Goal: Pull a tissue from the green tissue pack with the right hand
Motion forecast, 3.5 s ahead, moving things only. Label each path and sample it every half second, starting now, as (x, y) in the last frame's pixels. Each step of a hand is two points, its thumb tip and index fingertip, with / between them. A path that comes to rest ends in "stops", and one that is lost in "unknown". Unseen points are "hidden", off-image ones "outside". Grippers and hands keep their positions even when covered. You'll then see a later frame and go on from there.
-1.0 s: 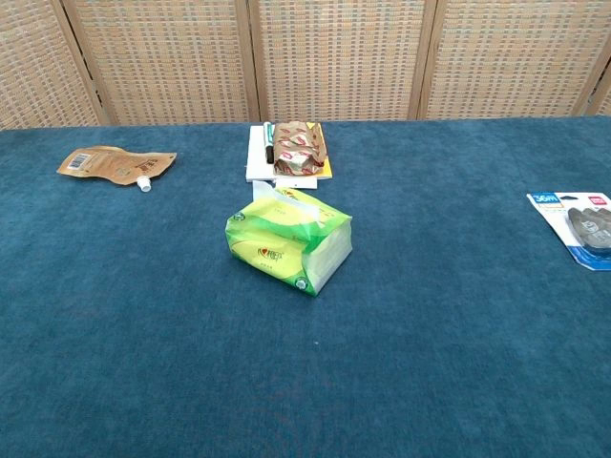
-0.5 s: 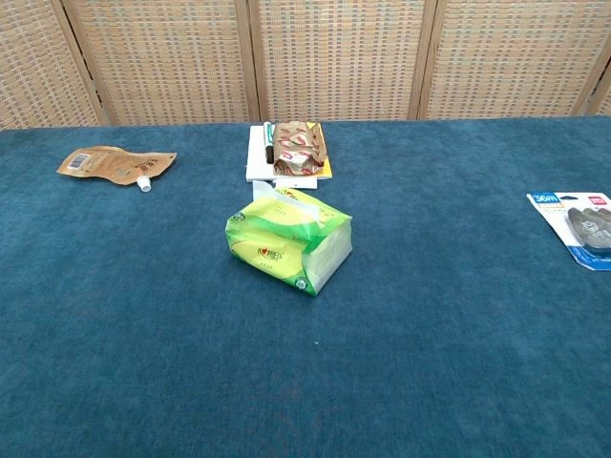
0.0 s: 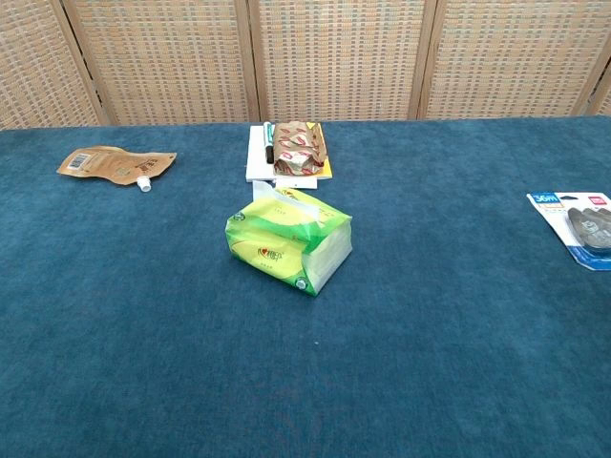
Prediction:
white tissue: (286, 203) (286, 203) (286, 203) (286, 203) (287, 203) (286, 192) (359, 113) (432, 111)
five-fingered robot hand: outside (431, 179)/(415, 152) (328, 208)/(320, 185) (313, 220)/(307, 198) (308, 216)/(312, 205) (302, 185)/(307, 177) (396, 63)/(398, 57) (479, 73)/(483, 66)

